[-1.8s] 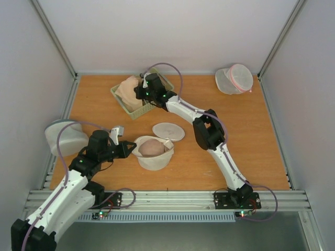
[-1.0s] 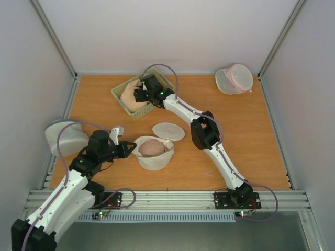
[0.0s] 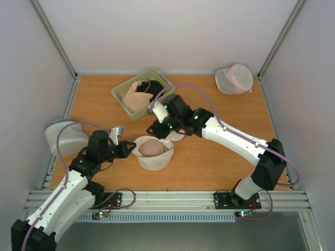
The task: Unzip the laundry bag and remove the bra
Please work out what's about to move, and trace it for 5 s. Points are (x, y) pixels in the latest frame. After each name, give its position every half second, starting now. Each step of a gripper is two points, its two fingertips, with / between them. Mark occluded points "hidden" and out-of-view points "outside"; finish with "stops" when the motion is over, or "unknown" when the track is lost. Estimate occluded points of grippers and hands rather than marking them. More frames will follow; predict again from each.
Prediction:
cream mesh laundry bag with round lid: (158, 147) (157, 147) (157, 147) (157, 146) (155, 146) (153, 148) (159, 155) stops
dusty pink bra: (152, 149) (152, 150) (151, 150) (151, 151) (153, 149) (153, 150) (154, 149) (147, 127) (151, 74) (148, 77) (151, 86)
robot's right gripper: (144, 128)/(151, 122) (144, 150)/(149, 146) (145, 157)/(156, 148) (151, 153)/(152, 152) (148, 146)/(149, 145) (151, 149)/(152, 149) (160, 147)/(161, 147) (155, 127)/(155, 126) (156, 75)/(156, 75) (150, 75)/(150, 75) (148, 91)/(156, 89)

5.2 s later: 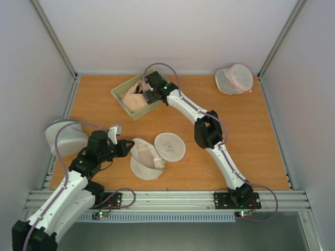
cream mesh laundry bag with round lid: (157, 155) (157, 155) (156, 155) (156, 155) (155, 156) (155, 154) (163, 139) (172, 127) (170, 137) (166, 144) (163, 147)
robot's left gripper: (135, 144)/(135, 144) (134, 143)/(134, 143) (134, 143)/(134, 143) (134, 143)/(134, 143) (134, 143)/(134, 143) (135, 143)/(135, 143) (144, 138)/(144, 138) (156, 121)/(156, 121) (146, 140)/(155, 138) (140, 144)/(149, 143) (135, 143)/(144, 140)
robot's right gripper: (146, 92)/(161, 86) (170, 84)/(191, 80) (180, 141)/(195, 141) (176, 146)/(187, 147) (177, 146)/(180, 146) (181, 141)/(181, 141) (191, 120)/(191, 120) (202, 100)/(202, 100) (182, 114)/(182, 114) (159, 143)/(159, 143) (153, 163)/(153, 163)

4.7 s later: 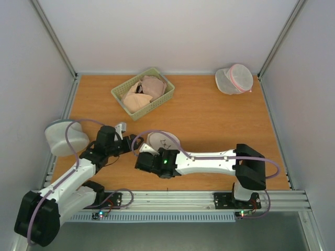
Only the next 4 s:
robot's left gripper: (135, 143)/(144, 141) (134, 143)/(143, 141) (125, 138)/(138, 135) (103, 124)/(120, 122) (97, 125)/(116, 125) (98, 124)/(116, 124) (100, 113)/(118, 111) (93, 115)/(111, 114) (101, 116)/(118, 117)
robot's right gripper: (156, 155)/(156, 155) (151, 168)/(154, 163) (133, 162)/(146, 143) (193, 107)/(213, 103) (215, 111)/(235, 112) (223, 116)/(243, 119) (219, 111)/(239, 112) (218, 110)/(236, 110) (218, 110)/(236, 110)

